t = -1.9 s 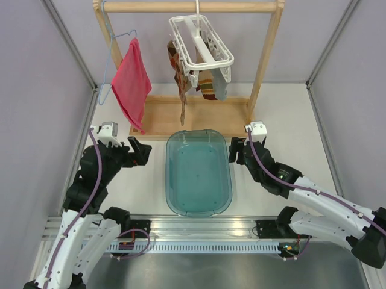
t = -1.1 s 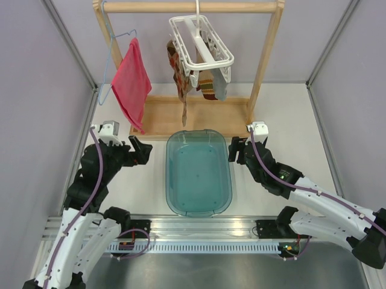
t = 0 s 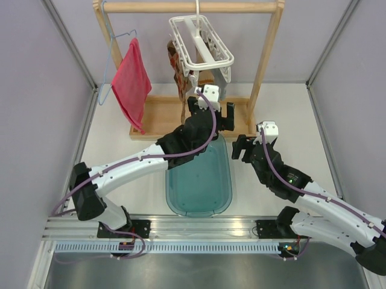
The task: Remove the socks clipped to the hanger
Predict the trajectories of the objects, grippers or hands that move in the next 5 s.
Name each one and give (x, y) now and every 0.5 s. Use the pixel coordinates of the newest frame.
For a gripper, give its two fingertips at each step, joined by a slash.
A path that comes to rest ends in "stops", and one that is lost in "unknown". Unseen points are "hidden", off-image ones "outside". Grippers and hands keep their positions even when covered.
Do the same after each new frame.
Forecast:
white clip hanger: (201, 45) (201, 45) (200, 44) (201, 45) (198, 44) (193, 43) stops
grey sock: (220, 84) (220, 84) (218, 83) (214, 83) (211, 86) (209, 90) (207, 92) (205, 92) (204, 93) (204, 95) (204, 97)
second argyle sock: (176, 67) (176, 67) (176, 67) (178, 67) (180, 67) (183, 67) (185, 68) stops
brown striped sock: (206, 73) (206, 73) (206, 73) (209, 72) (212, 73) (216, 73) stops
robot's left gripper: (208, 106)/(233, 109) (212, 95)/(233, 96) (216, 92)/(216, 92) (203, 94)/(203, 94) (202, 100)/(202, 100) (201, 101)/(201, 101) (201, 102)/(201, 102) (198, 101)/(198, 101) (198, 103)/(198, 103) (200, 104)/(200, 104) (201, 105)/(201, 105)
robot's right gripper: (234, 142)/(253, 142) (238, 142)/(258, 142) (240, 143)/(260, 143) (226, 136)/(247, 133) (218, 105)/(239, 100) (215, 90)/(235, 86) (212, 80)/(231, 76) (196, 87)/(216, 82) (201, 82)/(222, 78) (199, 73)/(221, 70) (195, 71)/(217, 69)

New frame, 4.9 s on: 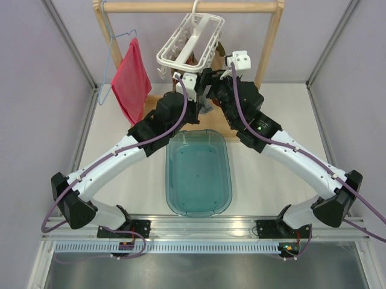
grey sock: (204, 96) (204, 97) (205, 98) (206, 99) (207, 99) (208, 100) (207, 102) (207, 106) (206, 111) (204, 119) (201, 144)
robot's left gripper: (201, 106)/(201, 106) (201, 107)/(201, 107) (204, 109)/(204, 109) (203, 106)/(203, 106) (205, 109)/(205, 109) (207, 110)/(207, 110) (208, 110)/(208, 110) (209, 111)/(209, 111) (206, 109)/(206, 109) (202, 116)/(202, 116) (193, 138)/(193, 138)
robot's right gripper: (195, 73)/(217, 70) (201, 70)/(213, 70) (208, 73)/(211, 72) (200, 72)/(221, 69) (197, 70)/(217, 64) (200, 68)/(218, 65) (205, 68)/(219, 67) (208, 70)/(211, 69) (207, 71)/(229, 70) (220, 94)/(242, 93) (238, 111)/(260, 111)

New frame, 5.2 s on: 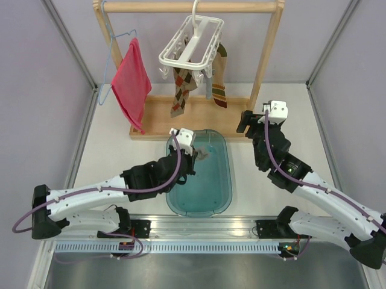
grey sock: (199, 155) hidden hidden (190, 181) stops
grey sock: (209, 84) (209, 84) (210, 83) (209, 83) (209, 83) (209, 83) (208, 83) (207, 84) (205, 89) (203, 93) (199, 94)
brown striped sock: (219, 76) (217, 76) (218, 76) (217, 76) (218, 76) (217, 75) (214, 74) (211, 73) (216, 75) stops
robot's left gripper: (197, 153)/(197, 153) (189, 170)/(210, 176) (186, 167)/(208, 173) (193, 129)/(216, 131) (196, 102)/(218, 104) (198, 95)/(219, 96) (207, 89)/(207, 89) (200, 95)/(200, 95) (200, 101)/(200, 101) (199, 107)/(199, 107) (192, 105)/(192, 105)
robot's right gripper: (243, 112)/(264, 114) (245, 118)/(264, 119) (245, 119)/(264, 120) (244, 119)/(263, 120) (245, 118)/(263, 120) (244, 117)/(261, 118) (243, 118)/(260, 118) (239, 119)/(256, 119) (224, 102)/(238, 99) (213, 87)/(225, 83) (209, 79)/(216, 74)

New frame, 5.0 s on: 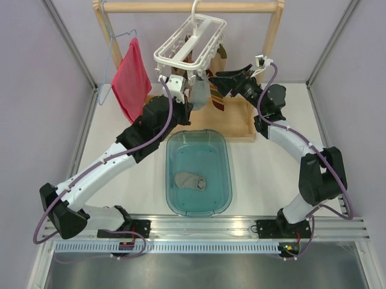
grey sock: (199, 94) (199, 95) (199, 96) (199, 97) (199, 98) (194, 108) (188, 128) (186, 130) (190, 154) (206, 173) (206, 164)
robot's left gripper: (192, 105)/(192, 105) (192, 107)/(192, 107) (193, 108)/(193, 108) (194, 109)/(194, 109) (193, 109)/(193, 109) (191, 118)/(191, 118) (189, 121)/(189, 121) (185, 128)/(185, 128) (189, 156)/(189, 156) (207, 176)/(207, 176) (207, 164)/(207, 164)
robot's right gripper: (209, 79)/(216, 74) (207, 70)/(210, 63) (198, 63)/(201, 55) (192, 61)/(194, 57) (193, 58)/(194, 57) (199, 56)/(199, 55) (198, 61)/(203, 53) (203, 79)/(213, 71) (224, 111)/(240, 104) (236, 138)/(253, 134) (237, 148)/(253, 146)

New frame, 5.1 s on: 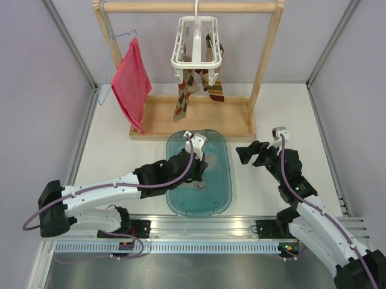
white clip hanger: (197, 44) (196, 44) (197, 44) (196, 44) (197, 44) (196, 44) (195, 44) (195, 44) (204, 45) stops
argyle sock: (184, 89) (180, 89) (182, 89) (181, 89) (183, 89) (181, 90) (180, 93) (179, 99) (188, 112) (191, 115) (189, 116)
second argyle sock: (185, 70) (185, 70) (185, 70) (185, 70) (185, 70) (185, 70) (184, 71) (183, 71) (174, 75) stops
brown striped sock: (212, 73) (209, 76) (212, 74) (209, 76) (212, 74) (210, 75) (209, 76) (210, 75) (204, 75) stops
robot's left gripper: (207, 164)/(207, 164) (194, 157)/(213, 165) (178, 141)/(198, 146) (159, 111)/(179, 113) (167, 93)/(186, 97) (182, 87)/(188, 89) (184, 90)/(184, 90) (183, 97)/(183, 97) (193, 114)/(193, 114) (200, 118)/(200, 118) (194, 120)/(194, 120)
robot's right gripper: (237, 148)/(253, 147) (237, 149)/(253, 148) (237, 149)/(253, 148) (237, 149)/(253, 148) (237, 150)/(253, 149) (235, 151)/(251, 150) (234, 152)/(250, 150) (235, 153)/(250, 151) (231, 149)/(247, 146) (219, 117)/(237, 112) (181, 88)/(205, 82)

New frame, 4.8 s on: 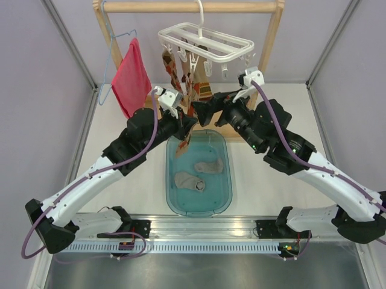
argyle sock: (189, 116) (188, 116) (186, 117) (184, 117) (184, 117) (184, 118) (182, 122) (181, 133) (178, 131) (175, 137) (183, 165)
second argyle sock: (173, 75) (173, 76) (173, 76) (173, 77) (170, 80) (167, 82) (166, 82) (170, 83) (169, 85) (170, 82) (169, 80)
brown striped sock: (202, 75) hidden hidden hidden hidden hidden hidden (190, 74) (187, 74) (193, 74) (196, 73)
robot's left gripper: (197, 119)/(197, 119) (191, 119)/(191, 119) (191, 120)/(191, 120) (191, 120)/(191, 120) (190, 120)/(190, 120) (190, 120)/(190, 120) (190, 120)/(190, 120) (190, 121)/(190, 121) (186, 119)/(186, 119) (183, 124)/(183, 124) (198, 158)/(198, 158)
robot's right gripper: (193, 101)/(215, 93) (174, 79)/(198, 75) (164, 70)/(190, 68) (171, 70)/(198, 70) (172, 61)/(198, 62) (176, 56)/(200, 58) (188, 54)/(190, 54) (181, 54)/(197, 56) (183, 77)/(202, 77) (208, 113)/(226, 112) (227, 134)/(245, 135)

